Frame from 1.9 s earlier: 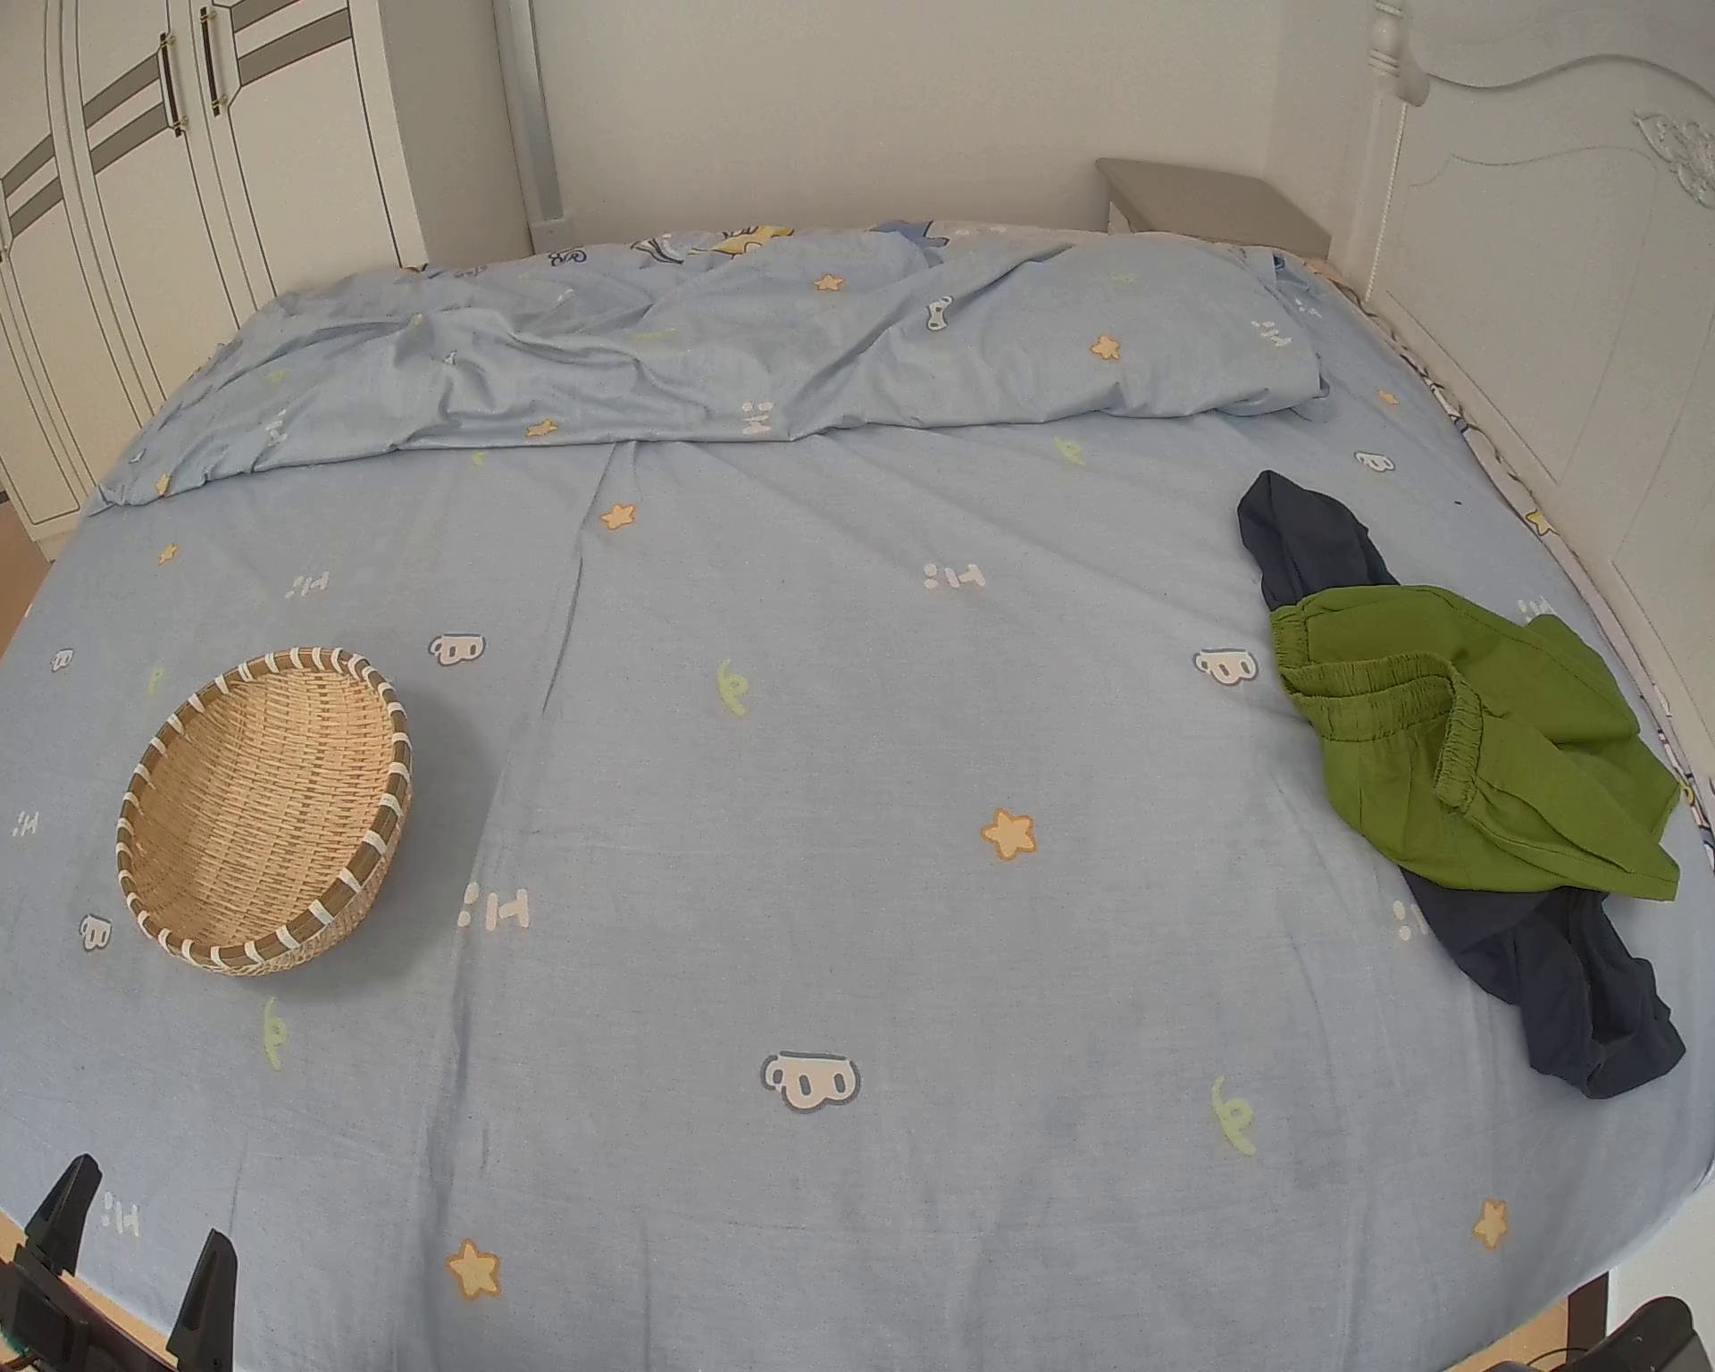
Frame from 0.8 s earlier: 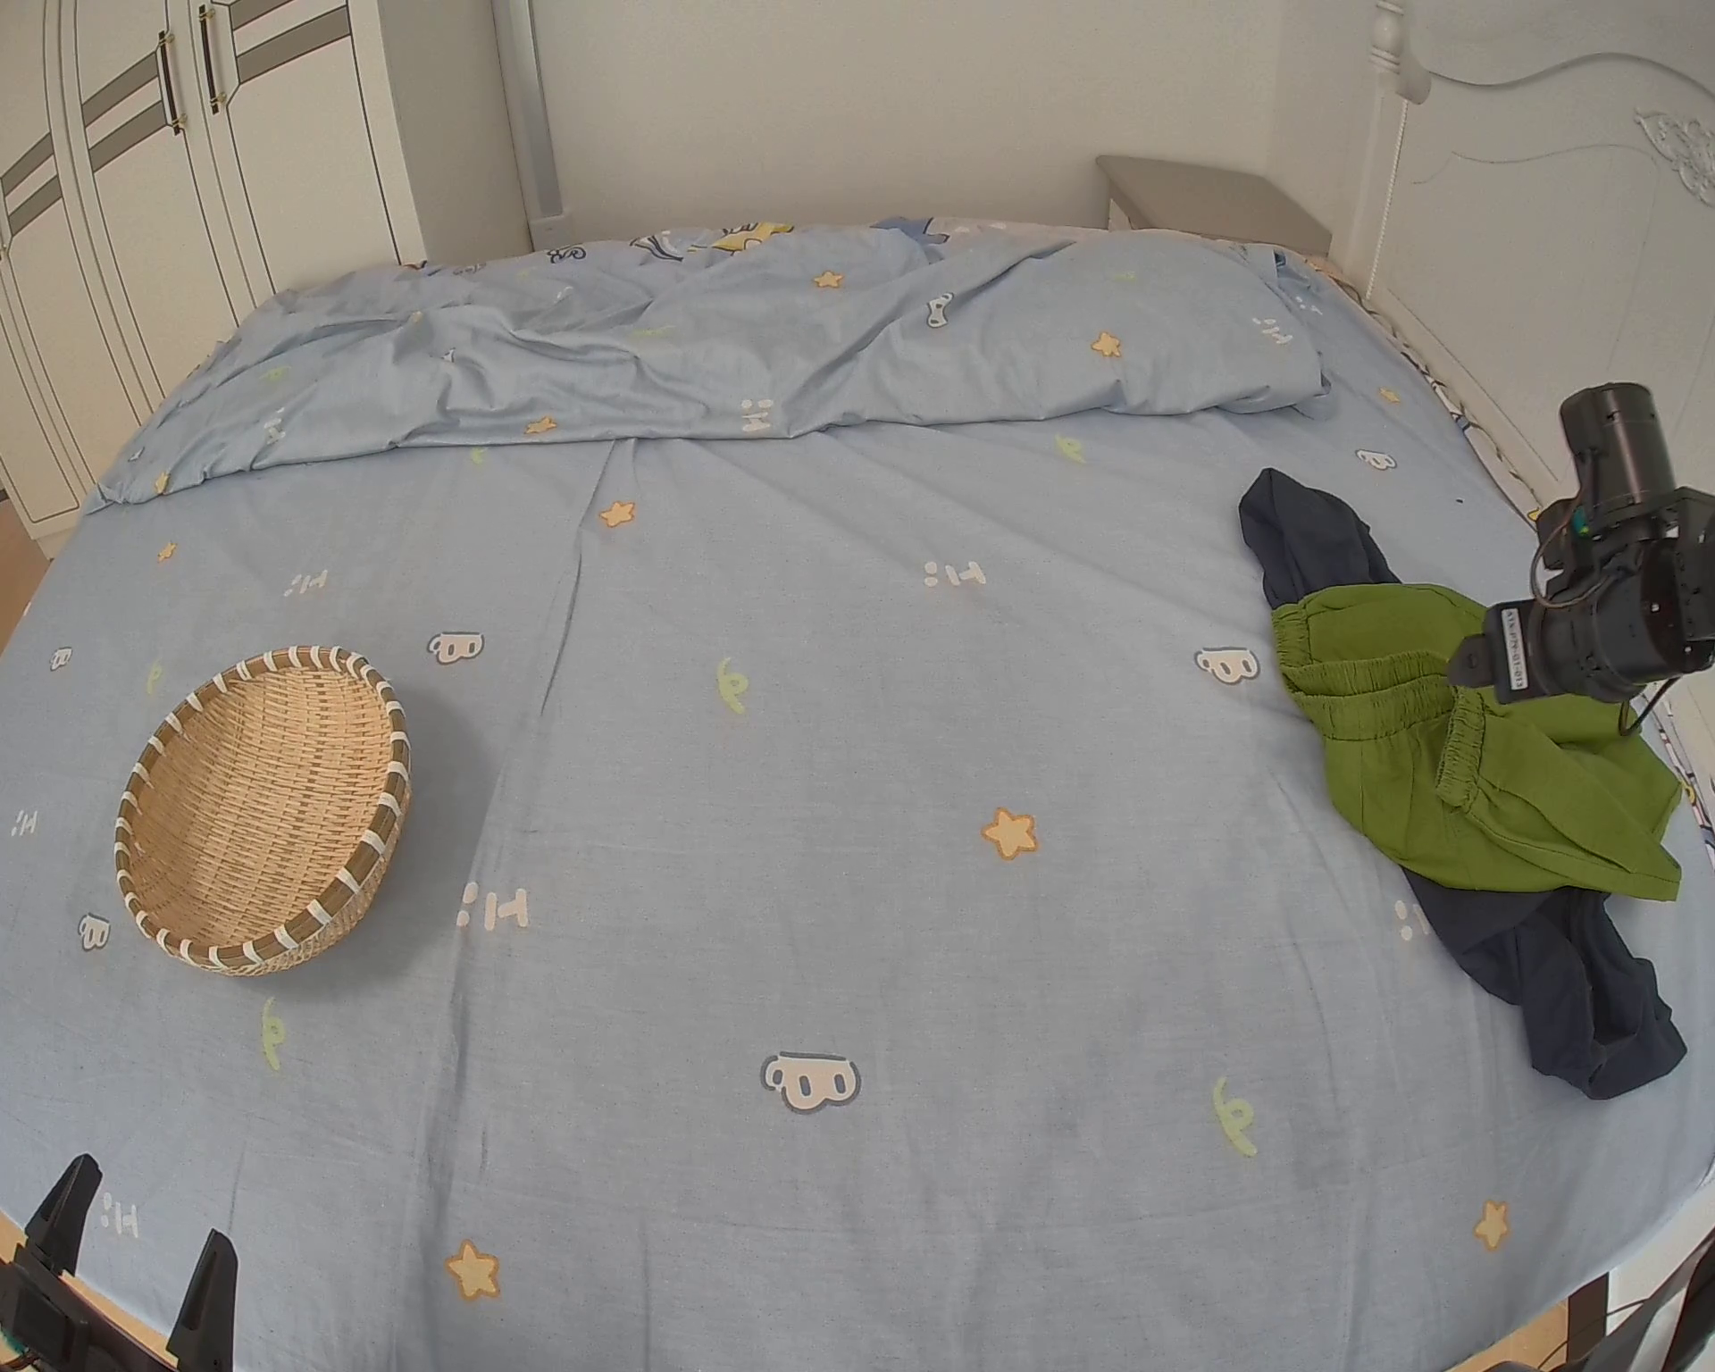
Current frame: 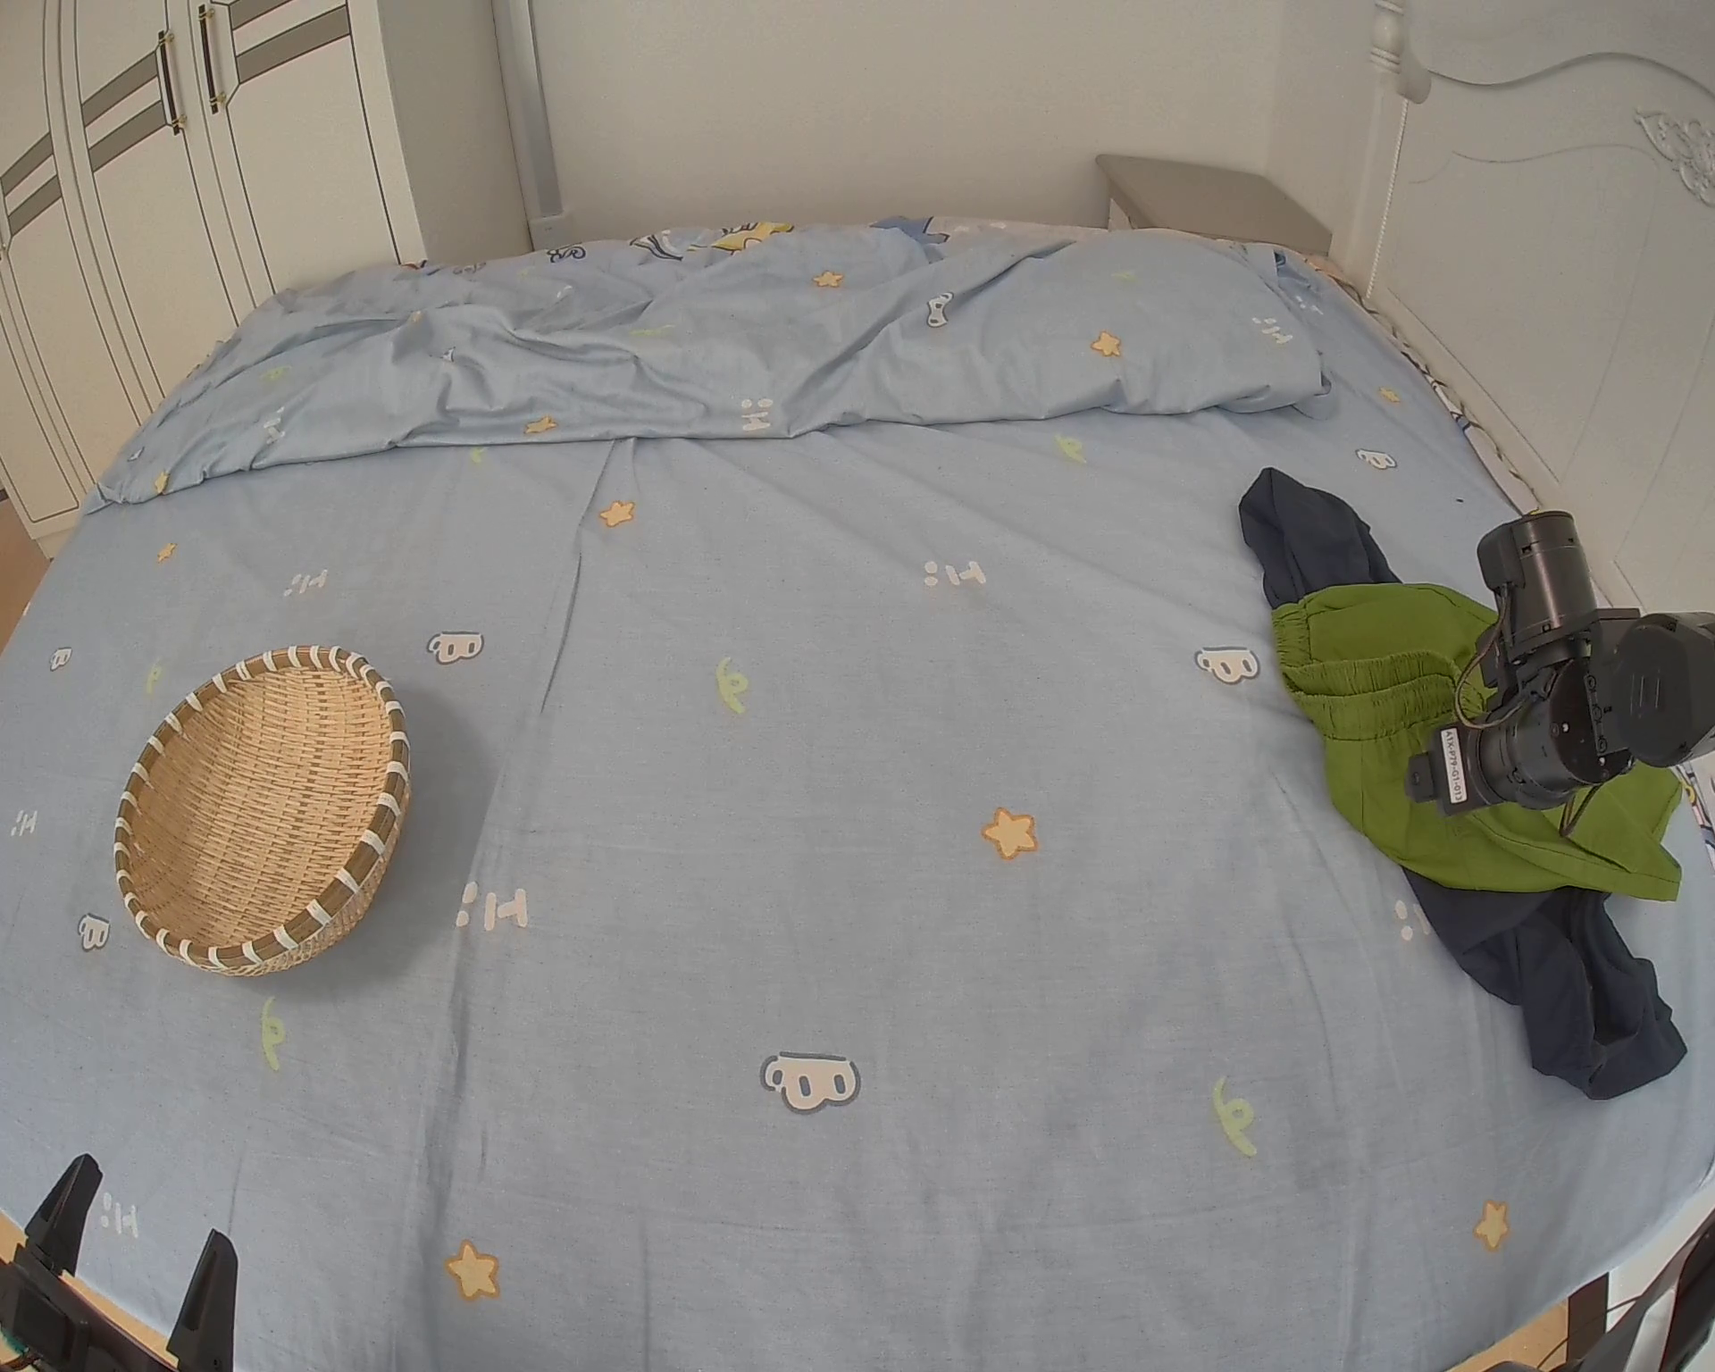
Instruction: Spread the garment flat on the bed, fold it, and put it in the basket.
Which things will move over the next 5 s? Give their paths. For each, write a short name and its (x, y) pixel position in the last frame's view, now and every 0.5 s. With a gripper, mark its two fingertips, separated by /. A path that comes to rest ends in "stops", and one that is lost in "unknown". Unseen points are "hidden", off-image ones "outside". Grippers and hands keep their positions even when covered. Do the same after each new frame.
green shorts: (1476, 742) (1476, 742) (1478, 741) (1479, 740) (1481, 740) (1487, 722) (1429, 654) (1237, 761) (1064, 959) (1032, 1040) (1032, 1040)
robot's right gripper: (1405, 786)/(1520, 753) (1377, 801)/(1492, 766) (1380, 787)/(1491, 757) (1444, 770)/(1453, 768) (1472, 737)/(1481, 734) (1479, 721)/(1488, 718) (1440, 584)/(1450, 585) (1147, 582)/(1163, 587) (779, 922)/(830, 918) (660, 1132)/(910, 1067) (1185, 589)/(1286, 710)

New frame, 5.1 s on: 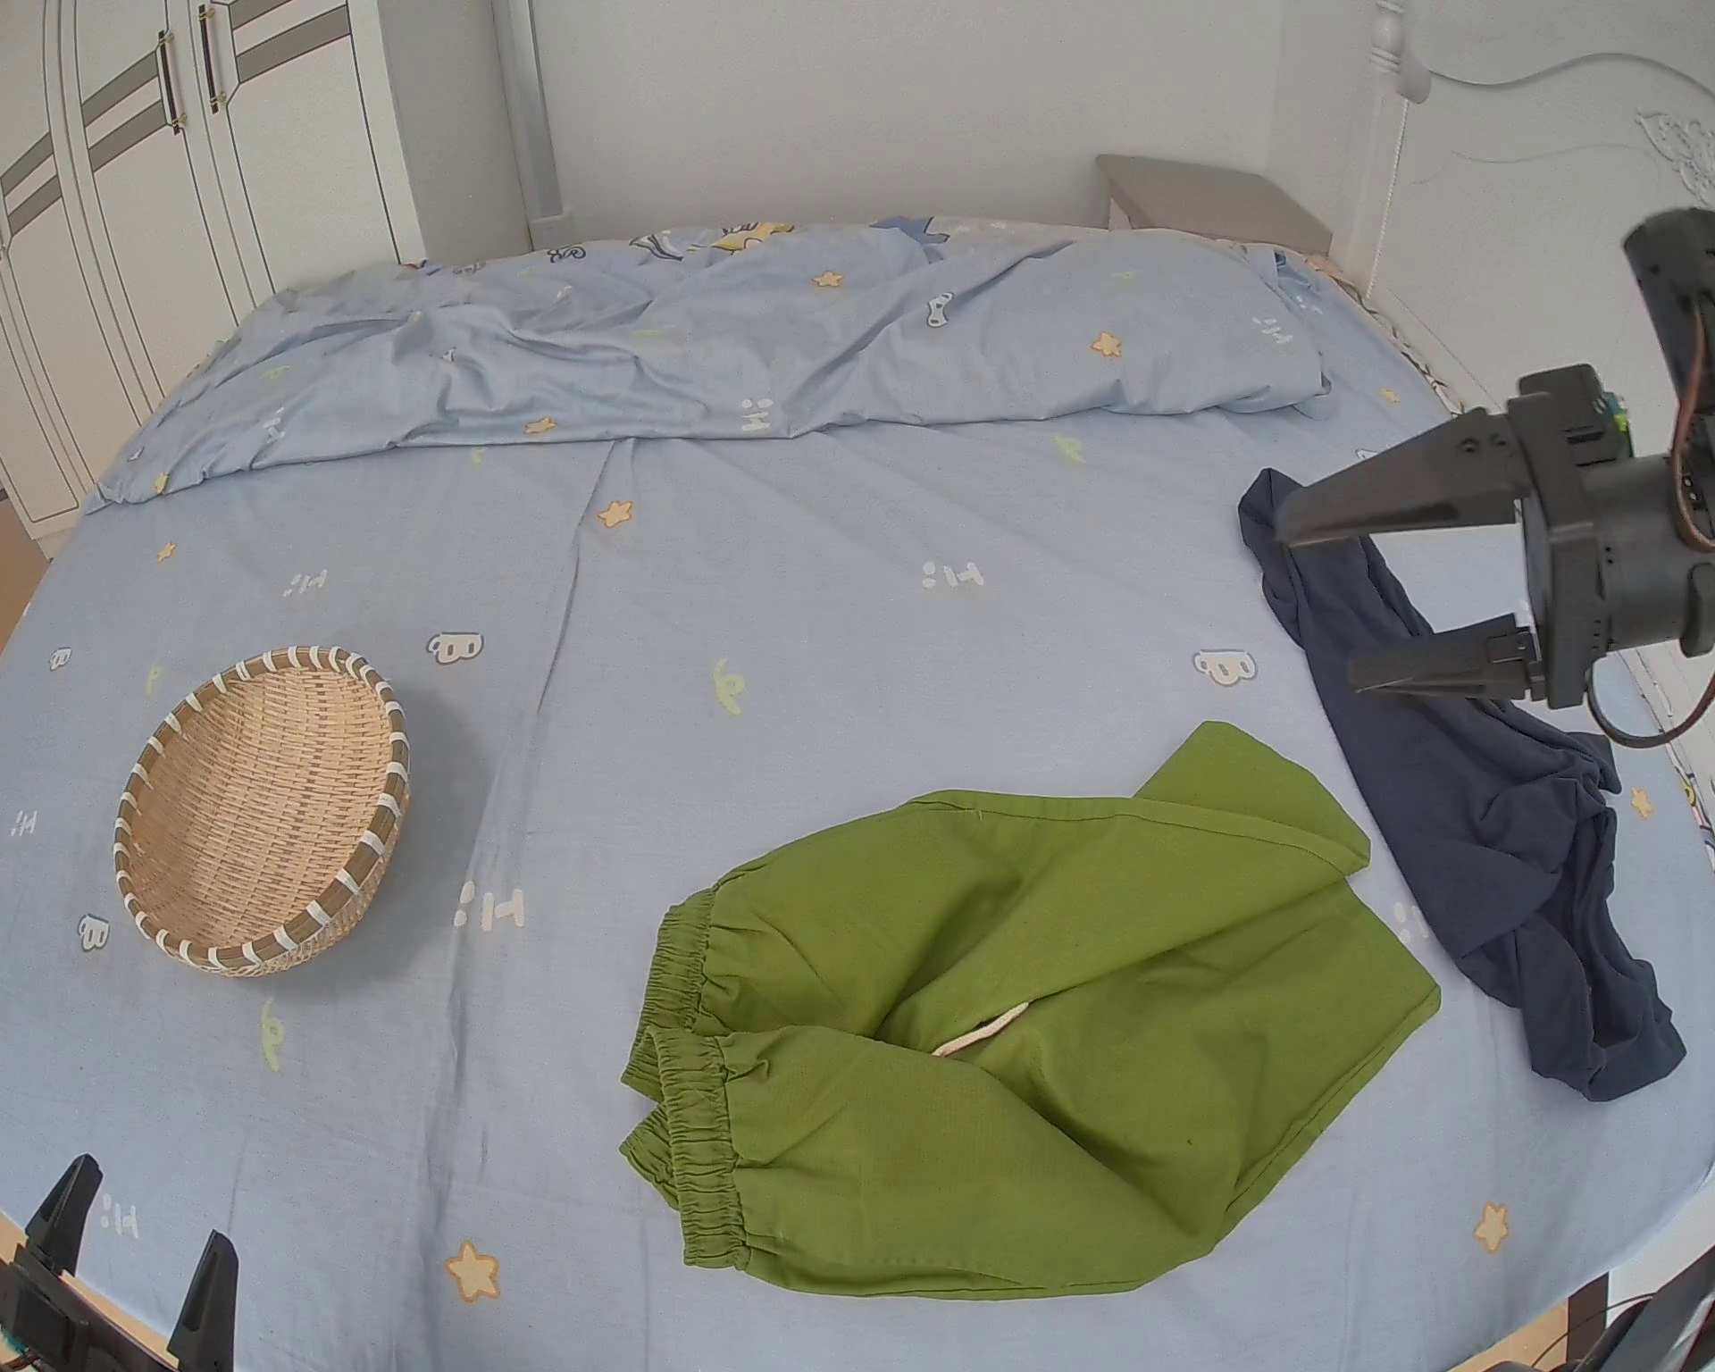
green shorts: (1032, 1040) (1032, 1040) (1032, 1040) (1032, 1040) (1032, 1040) (1032, 1040) (1032, 1040) (1027, 1046) (977, 1056) (938, 1067) (920, 1074)
robot's left gripper: (86, 1150)/(212, 1229) (81, 1147)/(200, 1222) (177, 1131)/(206, 1240) (513, 1203)/(573, 1259) (654, 1302)/(727, 1344) (703, 1246)/(784, 1275) (728, 1216)/(810, 1237) (753, 1257)/(763, 1260) (636, 1279)/(644, 1277) (526, 1278)/(532, 1274) (510, 1306)/(517, 1304)
robot's right gripper: (1292, 529)/(1354, 669) (1465, 526)/(1478, 667) (1466, 580)/(1471, 705) (1449, 640)/(1453, 744) (1429, 676)/(1435, 762) (1424, 689)/(1432, 772) (1403, 706)/(1416, 786) (1393, 717)/(1408, 795) (1382, 753)/(1403, 827) (1349, 1051)/(1404, 1055) (1318, 1128)/(1378, 1134)

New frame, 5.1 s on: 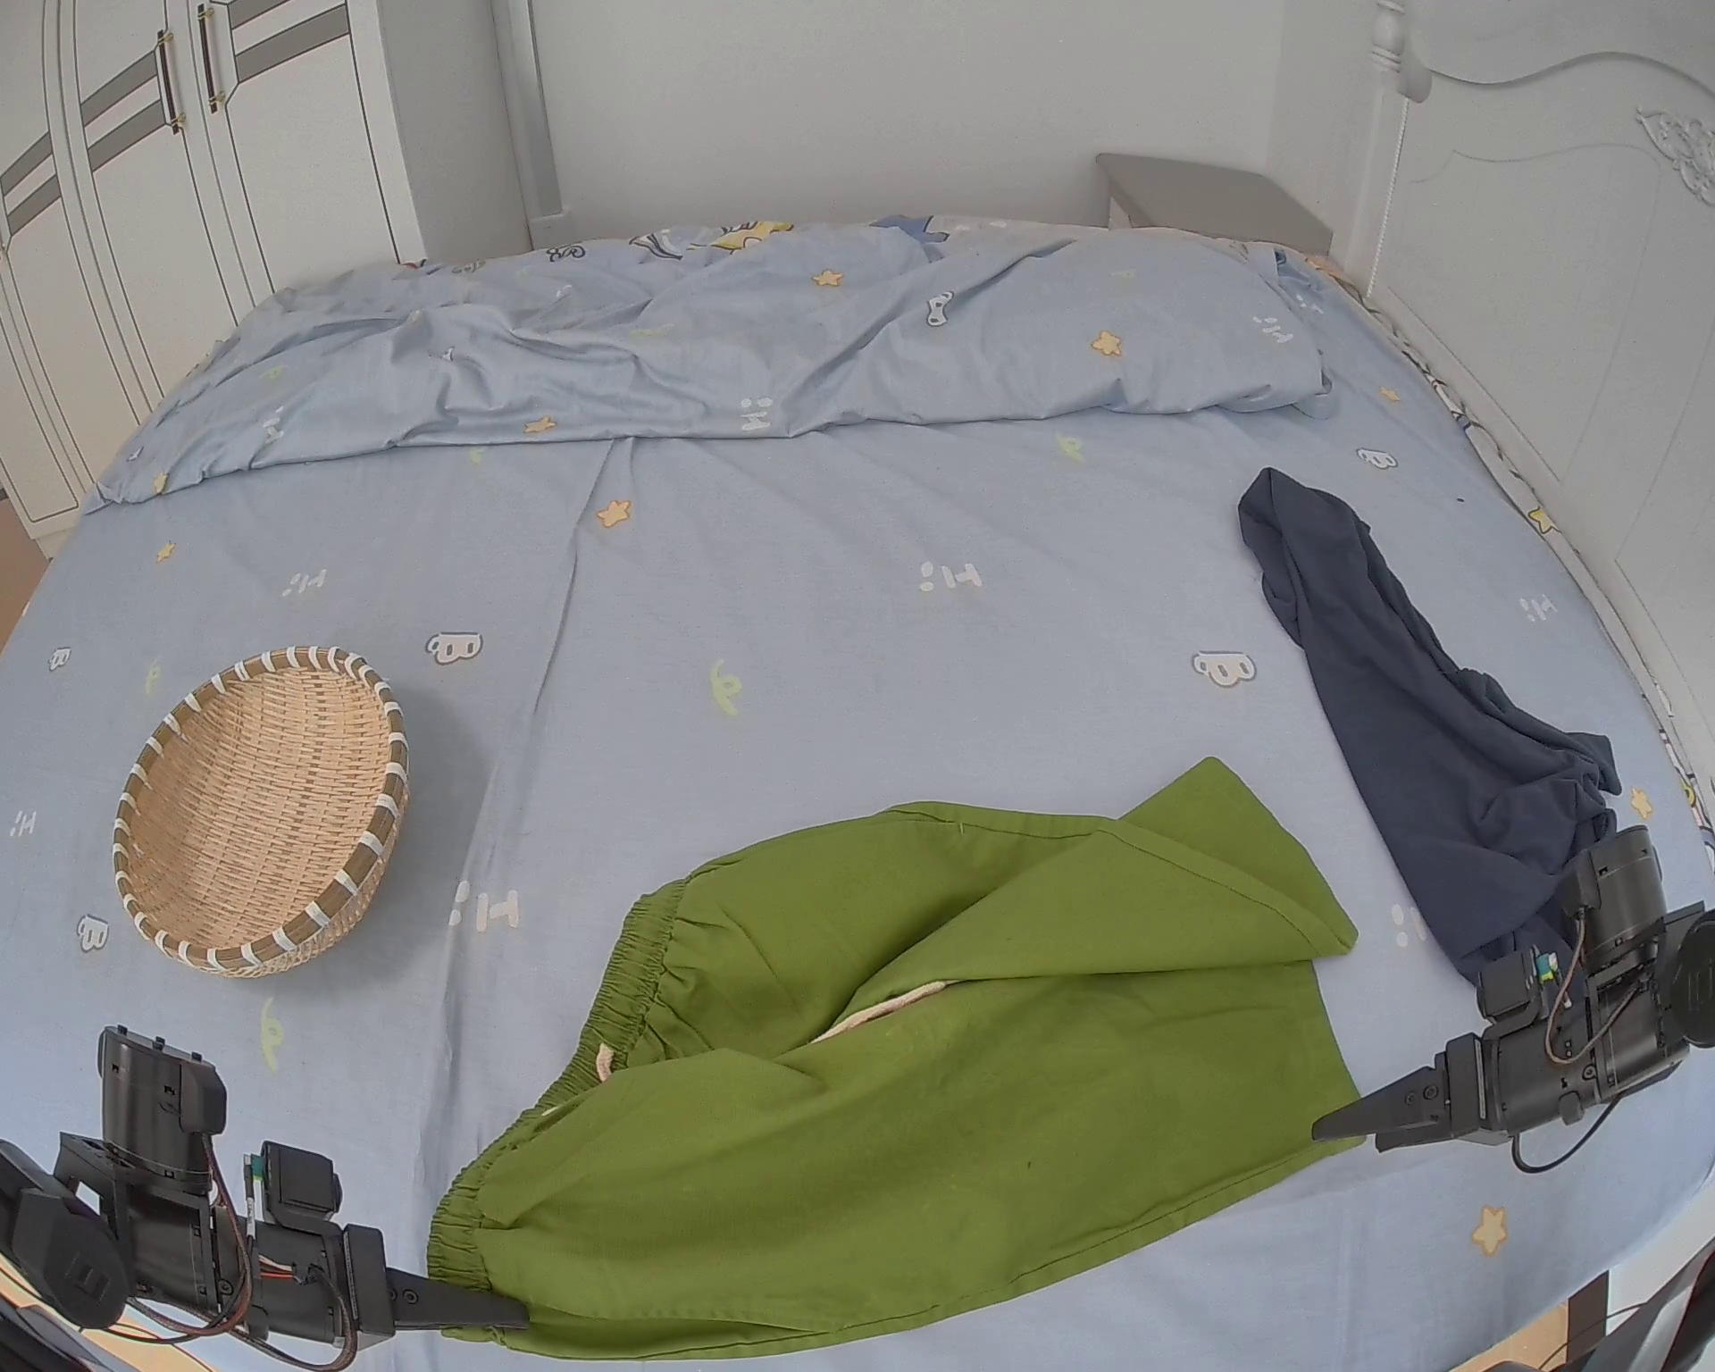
green shorts: (919, 1075) (919, 1075) (919, 1075) (917, 1083) (922, 1106) (933, 1138) stops
robot's left gripper: (508, 1305)/(515, 1303) (506, 1304)/(513, 1302) (506, 1302)/(513, 1300) (499, 1298)/(506, 1295) (471, 1326)/(480, 1324) (466, 1356)/(475, 1357) (466, 1343)/(476, 1343) (469, 1345)/(479, 1345) (434, 1347)/(522, 1353) (371, 1187)/(444, 1156) (382, 837)/(454, 755)
robot's right gripper: (1310, 1132)/(1370, 1139) (1286, 1131)/(1347, 1141) (1276, 1116)/(1337, 1128) (1309, 1126)/(1314, 1127) (1340, 1214)/(1345, 1214) (1351, 1264)/(1356, 1264) (1352, 1292)/(1357, 1292) (1354, 1306)/(1360, 1306) (1315, 1304)/(1390, 1291) (1351, 1205)/(1422, 1187) (1412, 887)/(1476, 874)

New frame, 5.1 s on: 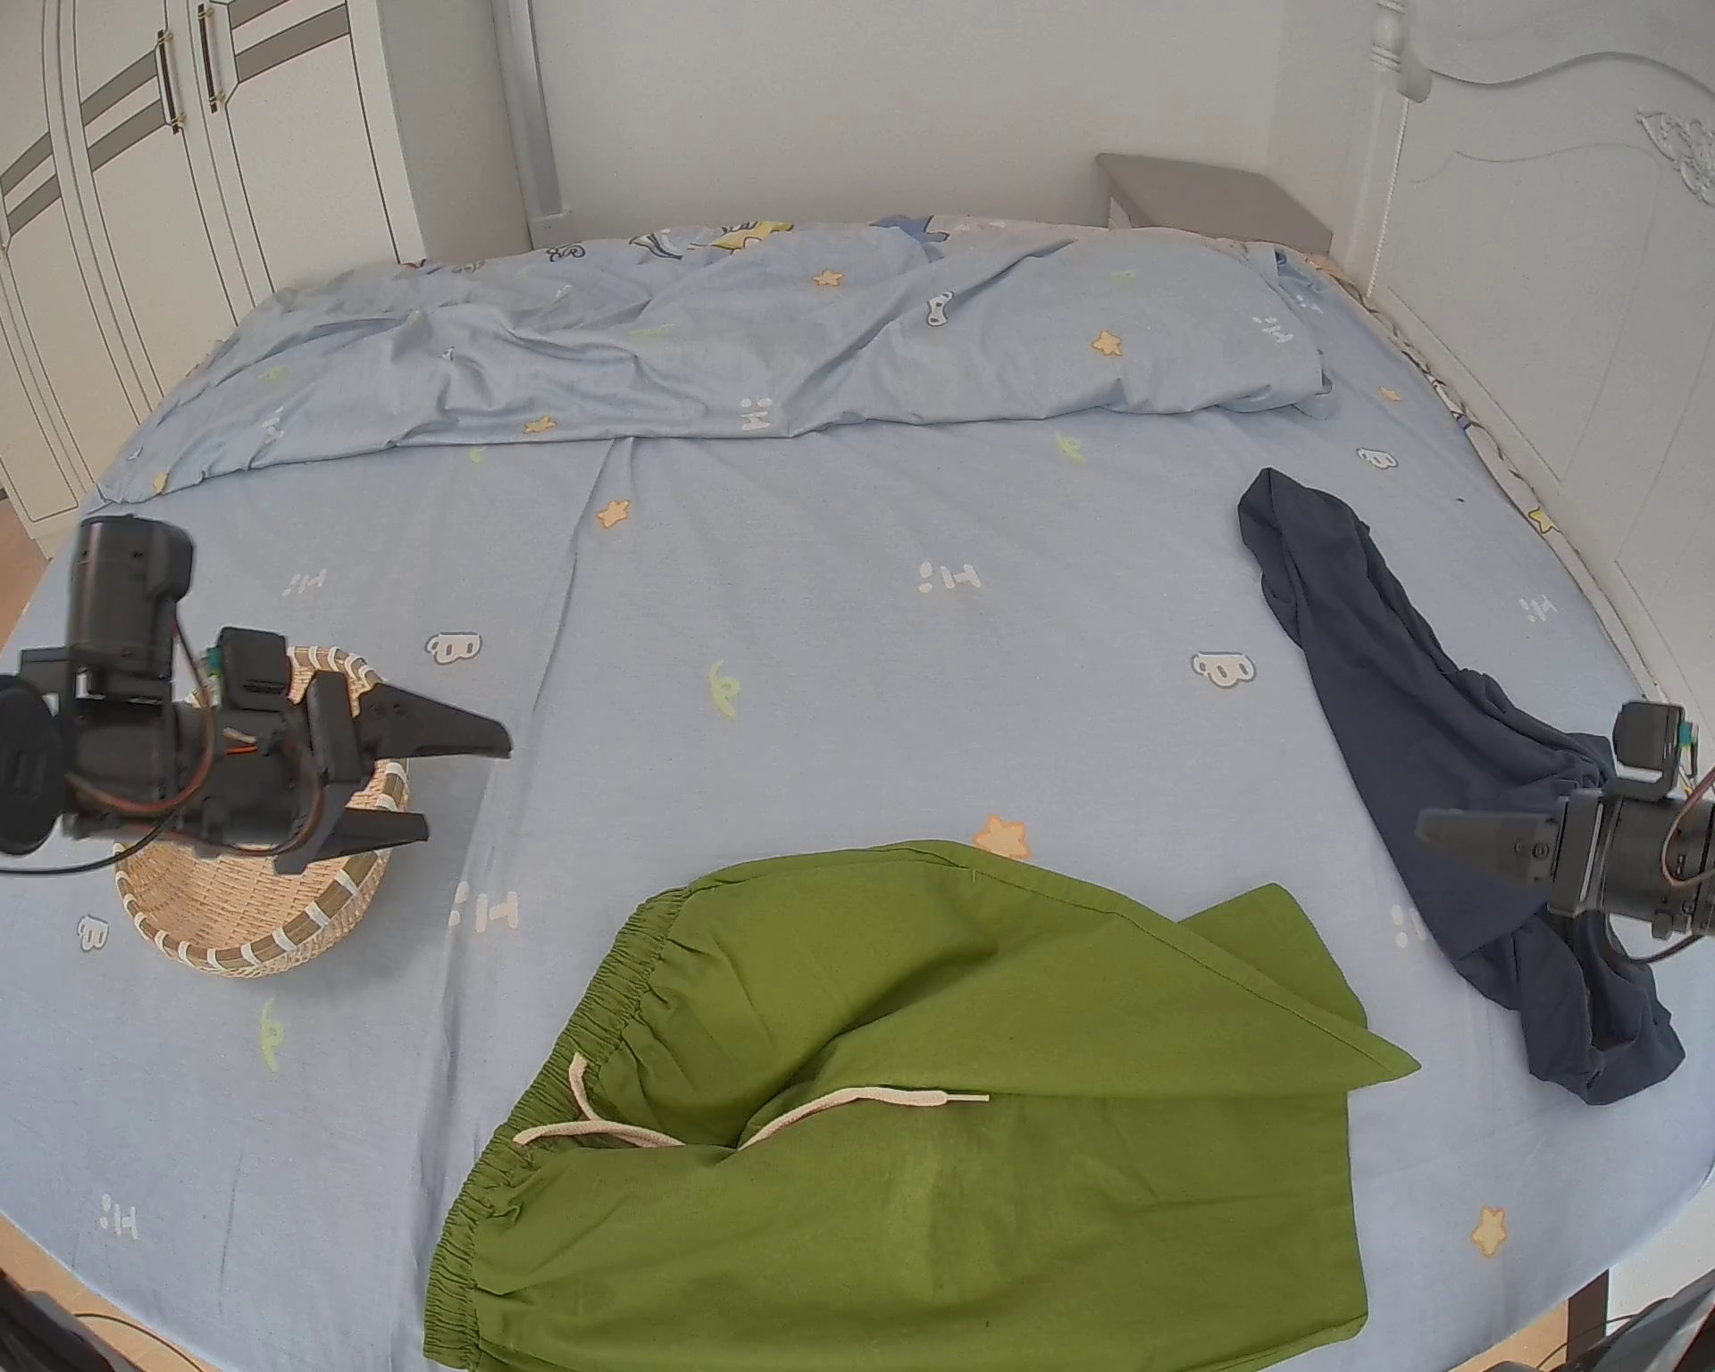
green shorts: (930, 1144) (930, 1144) (930, 1144) (928, 1141) (913, 1116) (906, 1104) (906, 1104) (906, 1104) (904, 1083) (915, 1037) (926, 985)
robot's left gripper: (418, 813)/(494, 730) (592, 850)/(680, 784) (644, 909)/(730, 856) (686, 906)/(697, 900) (620, 824)/(631, 816) (622, 823)/(632, 815) (619, 819)/(630, 812) (619, 818)/(629, 811) (606, 821)/(617, 814) (574, 780)/(585, 773) (526, 736)/(536, 729)
robot's right gripper: (1416, 828)/(1479, 818) (1384, 805)/(1451, 796) (1370, 821)/(1441, 810) (1369, 821)/(1441, 810) (1375, 855)/(1445, 849) (1353, 945)/(1421, 945) (1335, 971)/(1398, 969) (1358, 953)/(1363, 953) (1359, 902)/(1364, 903) (1384, 733)/(1388, 735) (1350, 564)/(1356, 567)

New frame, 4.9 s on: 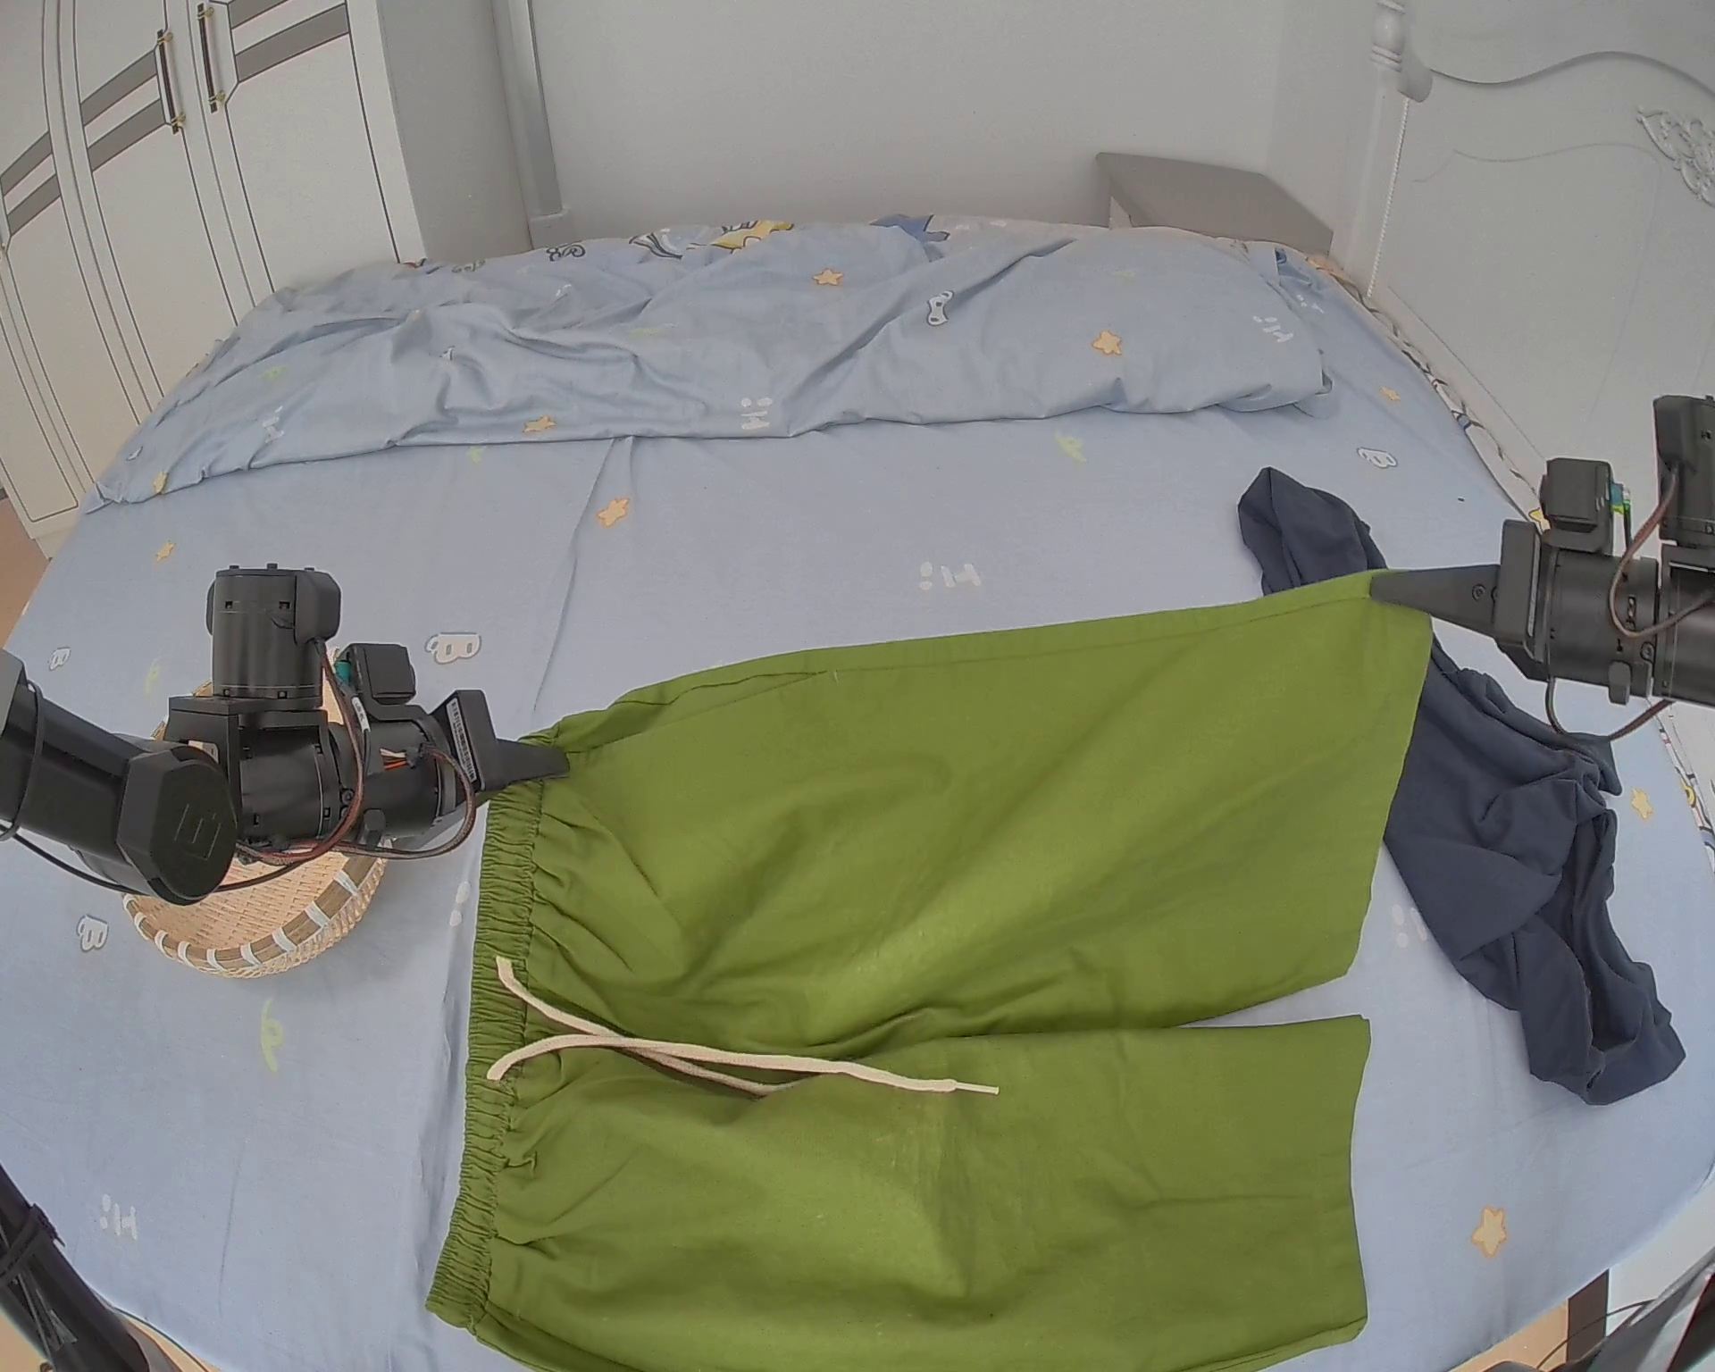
green shorts: (930, 994) (911, 949) (910, 949) (907, 957) (904, 965) (903, 975) (903, 987) stops
robot's left gripper: (541, 757)/(552, 750) (494, 702)/(503, 695) (506, 690)/(515, 683) (511, 688)/(520, 681) (519, 683)/(528, 677) (519, 691)/(527, 685) (503, 702)/(549, 670) (490, 667)/(574, 613) (526, 712)/(617, 648) (557, 1037)/(658, 1000) (536, 1142)/(634, 1123)
robot's right gripper: (1368, 586)/(1373, 589) (1297, 516)/(1303, 520) (1271, 531)/(1277, 534) (1241, 541)/(1246, 544) (1215, 551)/(1221, 554) (1188, 561)/(1194, 564) (1156, 574)/(1196, 590) (1165, 564)/(1236, 597) (1259, 676)/(1329, 725) (1327, 968)/(1395, 1004) (1328, 1050)/(1380, 1084)

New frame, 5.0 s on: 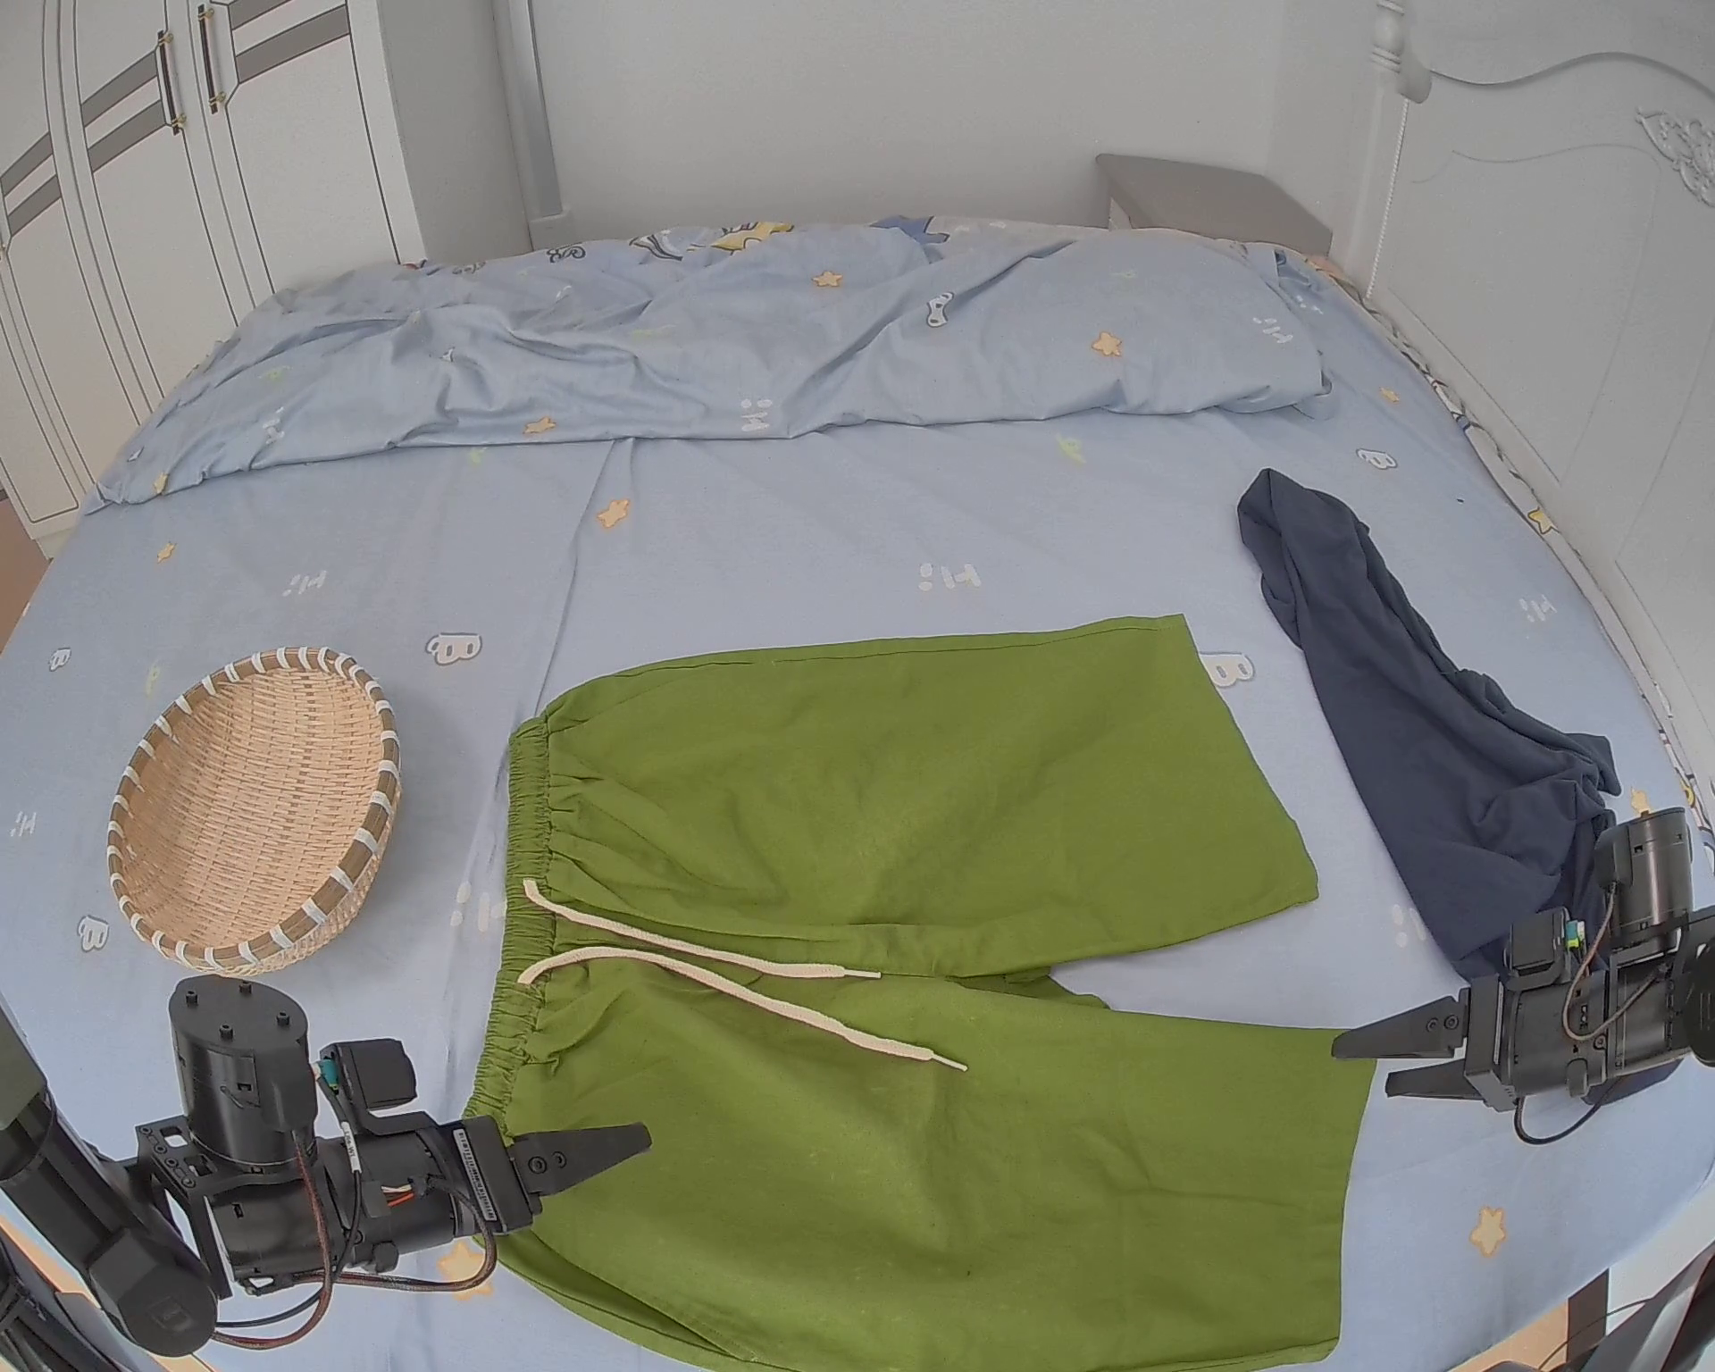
robot's left gripper: (536, 1142)/(634, 1123) (528, 1164)/(628, 1144) (521, 1159)/(619, 1135) (522, 1165)/(620, 1141) (524, 1169)/(622, 1145) (527, 1171)/(626, 1148) stops
robot's right gripper: (1328, 1050)/(1380, 1084) (1294, 1037)/(1345, 1070) (1273, 1017)/(1317, 1065) (1278, 926)/(1316, 978) (1313, 875)/(1345, 934) (1313, 968)/(1351, 1030) (1273, 997)/(1316, 1058) (1274, 998)/(1297, 1031) (1297, 993)/(1300, 997) (1328, 946)/(1330, 948) (1295, 988)/(1332, 1014)

